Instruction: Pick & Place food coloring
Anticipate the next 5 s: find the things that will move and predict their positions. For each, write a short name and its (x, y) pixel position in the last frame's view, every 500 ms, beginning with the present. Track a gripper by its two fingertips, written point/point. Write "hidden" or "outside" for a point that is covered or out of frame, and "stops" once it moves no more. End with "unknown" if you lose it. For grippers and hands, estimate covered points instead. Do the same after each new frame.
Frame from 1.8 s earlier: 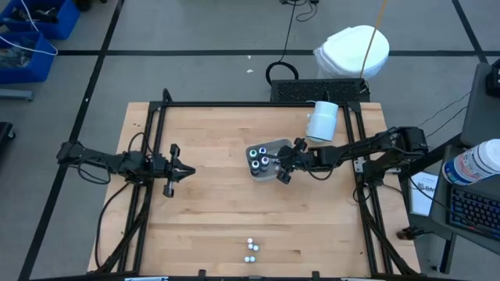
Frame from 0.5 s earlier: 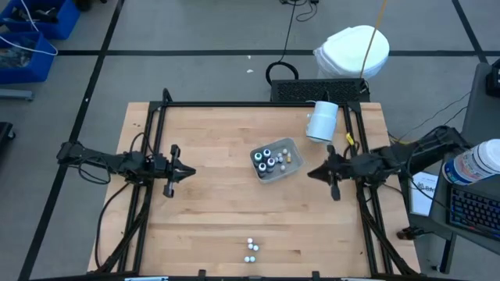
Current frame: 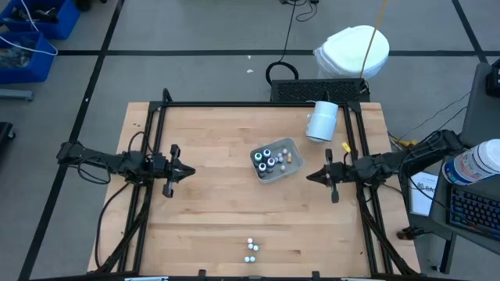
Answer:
robot's left gripper: (196, 170)/(196, 173) (200, 173)/(200, 174) (222, 218)/(222, 219) (250, 237)/(249, 238) (259, 235)/(256, 240) (255, 238)/(247, 245) (255, 236)/(247, 242) (256, 236)/(248, 242) (255, 239)/(247, 244) stops

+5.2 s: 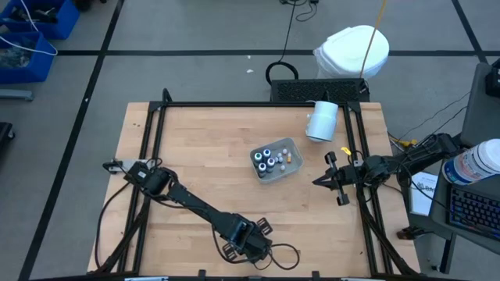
red food coloring bottle: hidden hidden hidden hidden hidden hidden (220, 156) (205, 151) hidden (189, 137) (190, 137)
robot's left gripper: (258, 240)/(250, 245) (258, 239)/(251, 244) (256, 239)/(253, 241) (271, 229)/(269, 231) (269, 196)/(267, 198) (254, 151)/(253, 154) (271, 157)/(271, 157) (253, 143)/(253, 143) (247, 178)/(247, 179) (246, 178)/(246, 178) (249, 164)/(249, 164)
robot's right gripper: (312, 183)/(312, 183) (312, 183)/(312, 183) (312, 184)/(312, 184) (312, 184)/(312, 184) (312, 184)/(312, 184) (312, 184)/(312, 184) (309, 179)/(309, 179) (308, 164)/(308, 164) (310, 162)/(310, 162) (306, 156)/(306, 156) (298, 160)/(298, 160)

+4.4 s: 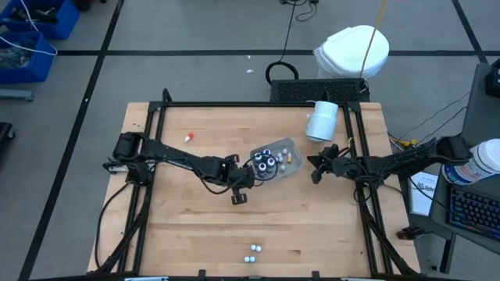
red food coloring bottle: (189, 137) (190, 137) (190, 137) (190, 137) hidden hidden hidden hidden hidden hidden (217, 144)
clear plastic container: (277, 160) (273, 161) (269, 161) stops
robot's left gripper: (245, 179)/(245, 179) (249, 166)/(249, 166) (248, 158)/(248, 158) (245, 160)/(245, 160) (237, 160)/(237, 160) (195, 135)/(196, 136) (189, 136)/(194, 142) (187, 134)/(193, 141) (185, 136)/(192, 143) (188, 140)/(192, 144) (191, 140)/(191, 140)
robot's right gripper: (307, 157)/(307, 157) (299, 159)/(299, 159) (292, 165)/(292, 165) (289, 167)/(289, 167) (292, 166)/(292, 166) stops

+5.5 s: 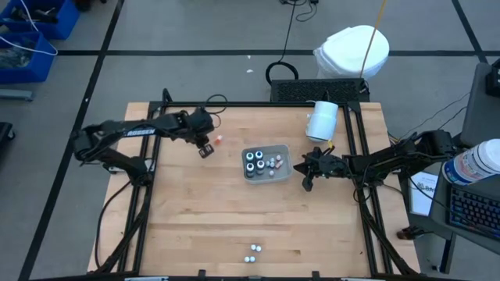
red food coloring bottle: (218, 140) hidden hidden hidden hidden hidden hidden hidden hidden hidden (234, 221)
robot's left gripper: (207, 137)/(208, 140) (220, 141)/(222, 147) (224, 137)/(231, 144) (221, 137)/(227, 144) (218, 139)/(222, 147) (219, 143)/(220, 148) (220, 142)/(221, 145) (226, 141)/(226, 144) (228, 162)/(228, 165) (233, 198)/(232, 202) (228, 218)/(228, 222)
robot's right gripper: (293, 167)/(293, 167) (292, 166)/(292, 166) (292, 166)/(292, 166) (292, 166)/(292, 166) (292, 166)/(292, 166) (292, 166)/(292, 166) (292, 166)/(292, 166) (290, 164)/(290, 164) (289, 177)/(289, 176) (265, 206)/(264, 196) (246, 216)/(245, 209)

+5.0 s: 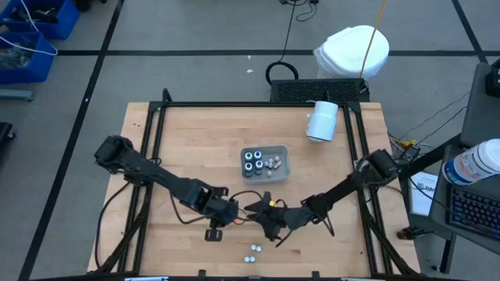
red food coloring bottle: (234, 221) (237, 223) (238, 223) (239, 223) (239, 222) (240, 226) (247, 230) (249, 223) (247, 214) (249, 213) (252, 212)
robot's left gripper: (228, 218)/(228, 222) (235, 222)/(235, 226) (238, 223)/(237, 226) (240, 221)/(239, 224) (240, 220)/(239, 224) (241, 210)/(237, 221) (237, 226)/(229, 239) (238, 228)/(233, 239) (249, 213)/(244, 217) (242, 211)/(240, 212) (247, 209)/(245, 211)
robot's right gripper: (246, 216)/(245, 209) (244, 227)/(242, 221) (243, 227)/(241, 221) (241, 223)/(239, 218) (241, 223)/(240, 221) (240, 224)/(240, 222) (246, 226)/(247, 224) (259, 234)/(258, 231) (247, 216)/(247, 213) (249, 212)/(248, 209) (252, 214)/(251, 211)

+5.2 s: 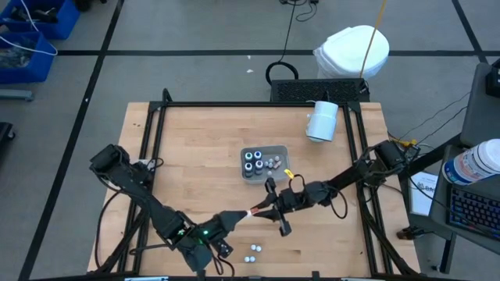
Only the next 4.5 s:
robot's right gripper: (252, 213)/(251, 210) (250, 210)/(249, 207) (250, 210)/(249, 207) (250, 211)/(249, 208) (252, 215)/(251, 212) (256, 223)/(255, 220) (253, 217)/(252, 214) (253, 217)/(251, 214) (253, 217)/(252, 214) (252, 216)/(250, 209)

